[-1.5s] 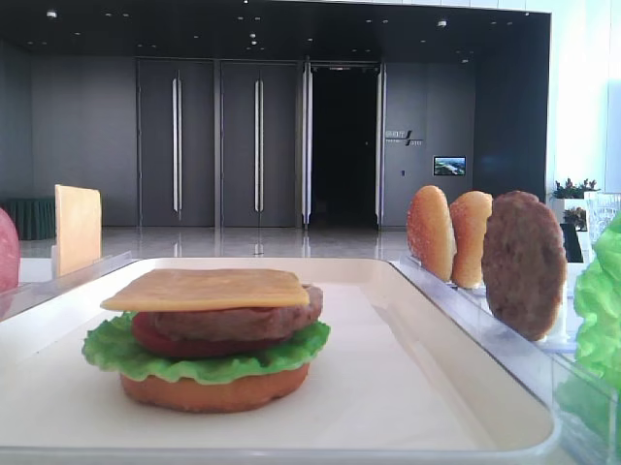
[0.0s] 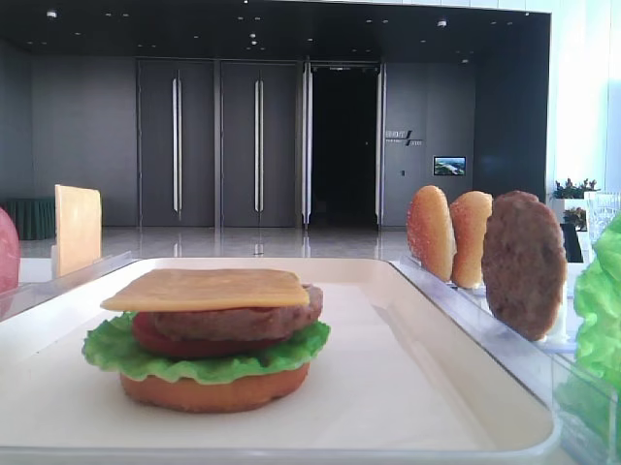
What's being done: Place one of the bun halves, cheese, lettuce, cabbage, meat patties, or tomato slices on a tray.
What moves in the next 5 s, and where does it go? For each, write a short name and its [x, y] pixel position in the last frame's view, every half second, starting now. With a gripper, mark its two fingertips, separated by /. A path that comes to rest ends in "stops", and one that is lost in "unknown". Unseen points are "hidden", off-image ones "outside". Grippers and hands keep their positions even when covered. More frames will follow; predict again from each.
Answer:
robot's right gripper: outside outside outside outside outside [607, 71]/outside [476, 76]/[542, 81] [375, 108]/[436, 118] [372, 121]/[432, 130] [377, 131]/[436, 138] [378, 131]/[437, 138]

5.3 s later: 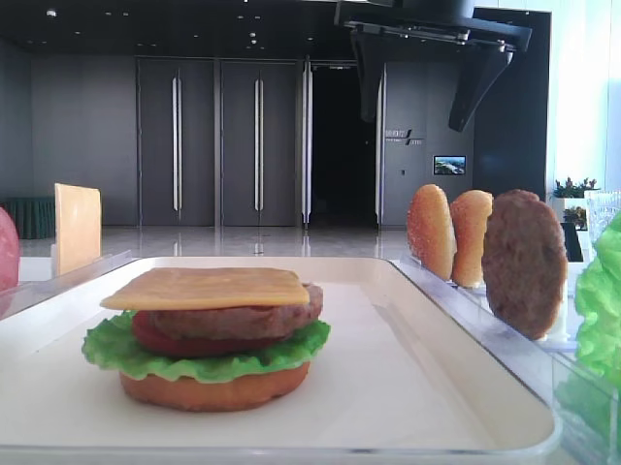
robot's right gripper: [380, 132]/[439, 138] [382, 149]/[441, 153] [395, 154]/[453, 157] [405, 154]/[461, 157] [403, 163]/[458, 165] [387, 202]/[442, 206] [393, 205]/[448, 207] [393, 208]/[447, 210] [398, 212]/[444, 213] [410, 228]/[439, 228] [418, 229]/[438, 228]

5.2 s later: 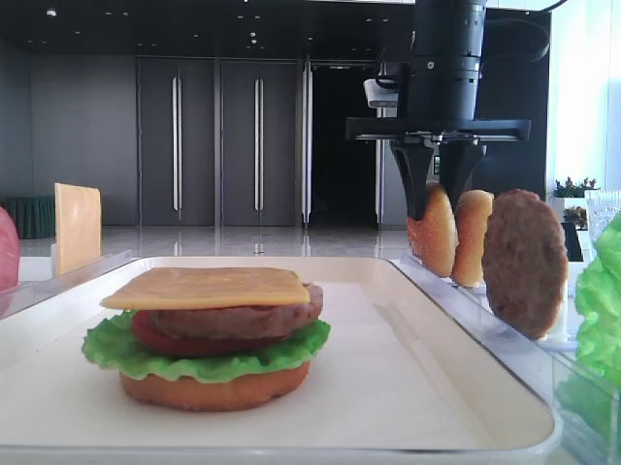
sesame top bun half: [432, 231] [406, 163] [411, 88] [437, 57] [489, 56] [490, 36] [460, 31] [335, 71] [209, 112] [160, 128] [173, 165]
robot's right gripper: [417, 223]/[437, 223] [395, 158]/[414, 160] [400, 84]/[419, 86] [419, 49]/[441, 53] [468, 50]/[498, 57] [463, 4]/[499, 17] outside [221, 11]/[255, 40] [175, 89]/[206, 115] [179, 107]/[206, 134] [189, 148]/[215, 174]

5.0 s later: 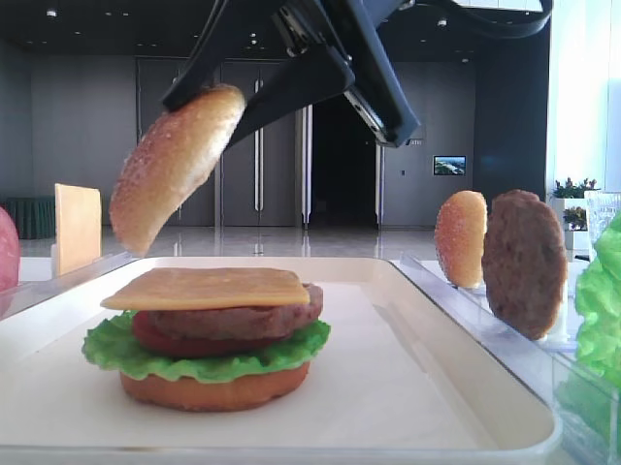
sesame top bun half: [175, 168] [199, 165] [192, 160] [181, 186] [169, 192] [170, 198] [174, 203] [176, 204] [178, 207] [196, 221] [212, 235]
robot's right gripper: [192, 148]/[218, 174] [214, 148]/[239, 173] [208, 141]/[232, 167] [202, 151]/[226, 178] [191, 176]/[215, 203] [193, 179]/[217, 205] [198, 184]/[222, 210] [199, 185]/[223, 210] [201, 187]/[225, 213] [211, 199]/[256, 240] [217, 207]/[280, 260]

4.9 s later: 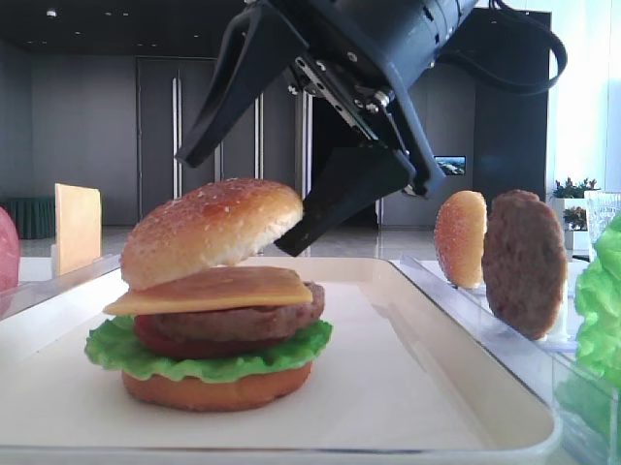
sesame top bun half: [210, 232] [218, 243] [224, 258] stops
robot's right gripper: [219, 208]/[279, 259] [212, 203]/[288, 266] [254, 236]/[332, 283] [272, 144]/[346, 189] [336, 87]/[400, 105] [488, 109]/[551, 109] [605, 112]/outside outside outside stops

